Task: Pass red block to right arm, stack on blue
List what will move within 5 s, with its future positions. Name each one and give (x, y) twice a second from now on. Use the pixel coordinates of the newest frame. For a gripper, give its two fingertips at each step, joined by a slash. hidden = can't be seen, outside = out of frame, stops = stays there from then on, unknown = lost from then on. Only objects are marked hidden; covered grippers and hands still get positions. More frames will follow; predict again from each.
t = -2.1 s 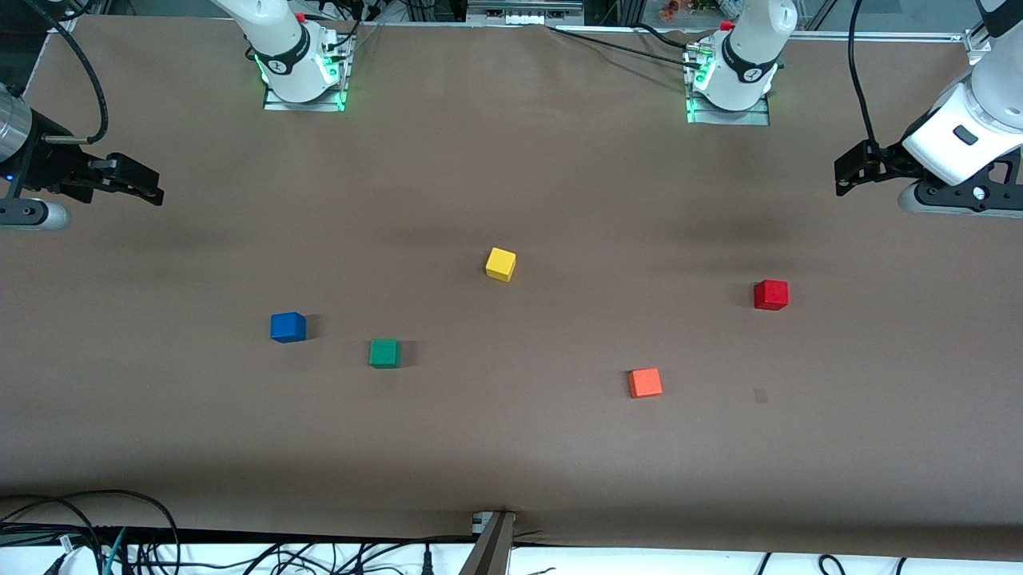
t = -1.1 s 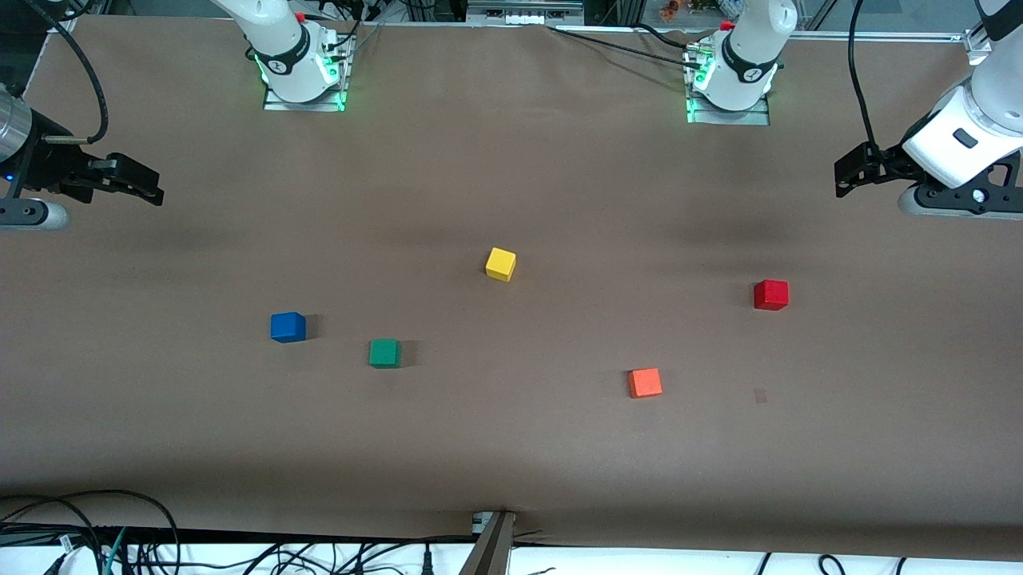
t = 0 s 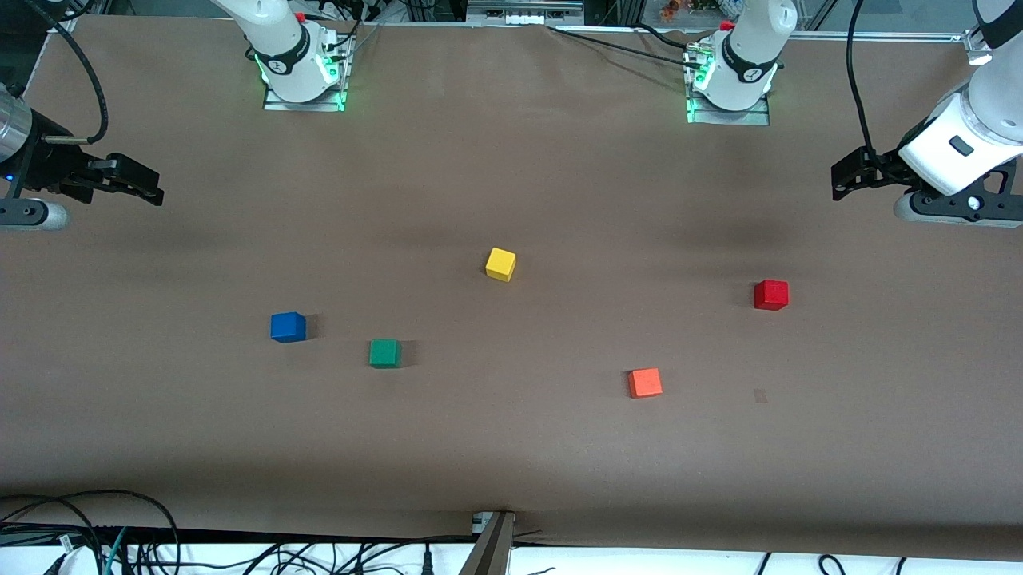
robot's left gripper: (836, 194)/(901, 199) (836, 193)/(901, 198) (836, 193)/(902, 198) (836, 192)/(901, 197) (834, 193)/(899, 198) (831, 200)/(894, 205) (835, 223)/(893, 229) (798, 268)/(849, 275) (773, 287)/(819, 293) (761, 297)/(804, 303) (752, 293)/(791, 298)

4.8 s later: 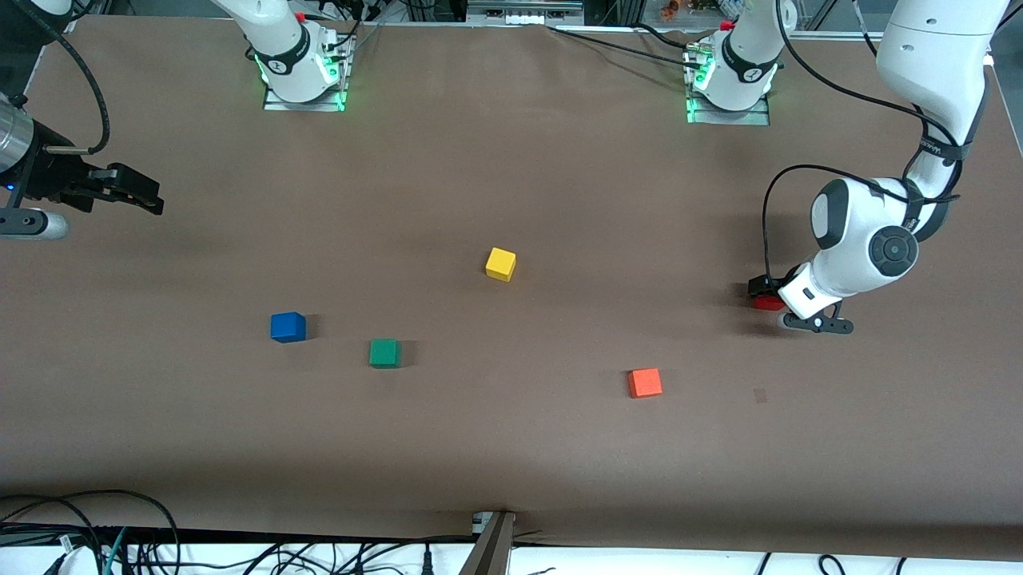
red block: (770, 294) (770, 298) (754, 301) (731, 305) (672, 292) (602, 284) (535, 278) (497, 276) (484, 282) (481, 289) (479, 289)
robot's left gripper: (753, 294)/(793, 299) (757, 295)/(781, 299) (762, 307)/(786, 318) (734, 302)/(754, 319) (664, 283)/(675, 306) (603, 263)/(607, 290) (530, 268)/(532, 299) (486, 259)/(489, 290) (480, 269)/(483, 299) (476, 277)/(480, 307) (474, 277)/(477, 307)
robot's right gripper: (94, 206)/(158, 209) (94, 206)/(158, 209) (105, 212)/(168, 214) (165, 232)/(218, 231) (270, 250)/(304, 249) (355, 277)/(366, 279) (440, 303)/(442, 305) (469, 301)/(471, 303) (470, 298)/(471, 300) (480, 294)/(485, 296) (464, 299)/(471, 300)

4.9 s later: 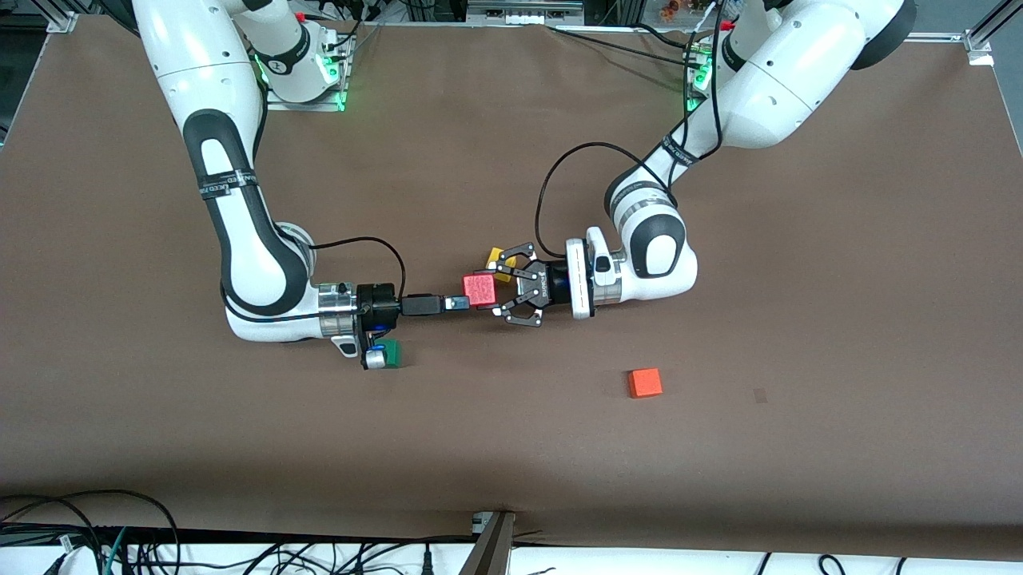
red block: (480, 289) (477, 290) (474, 290) (432, 302) (365, 320) (293, 334) (274, 331) (273, 321) stops
robot's left gripper: (474, 276)/(477, 306) (473, 279)/(477, 309) (467, 278)/(472, 309) (472, 274)/(479, 319) (496, 279)/(503, 332) (564, 275)/(565, 327) (664, 245)/(670, 295) (756, 209)/(787, 255) (830, 192)/(883, 230) (805, 188)/(872, 204) (847, 192)/(911, 196)
robot's right gripper: (463, 300)/(470, 301) (479, 289)/(487, 289) (485, 289)/(490, 288) (468, 296)/(474, 295) (375, 320)/(391, 315) (280, 340)/(306, 334) (262, 338)/(289, 334) (264, 322)/(290, 320) (265, 322)/(291, 321) (257, 325)/(296, 322) (238, 326)/(286, 322)

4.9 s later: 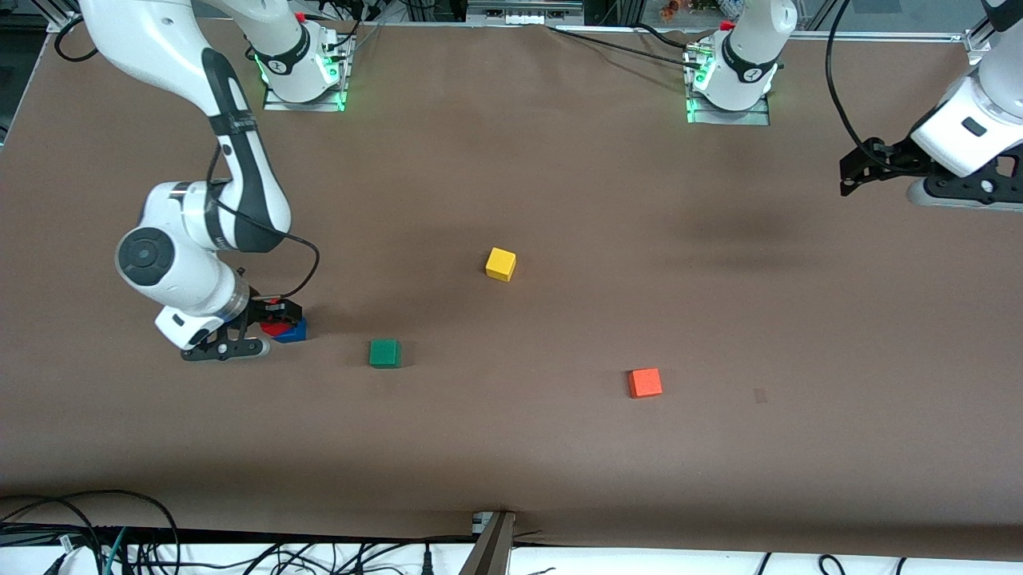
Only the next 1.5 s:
robot's right gripper: (245, 327)/(291, 323) (191, 307)/(244, 303) (138, 261)/(197, 258) (66, 202)/(134, 198)

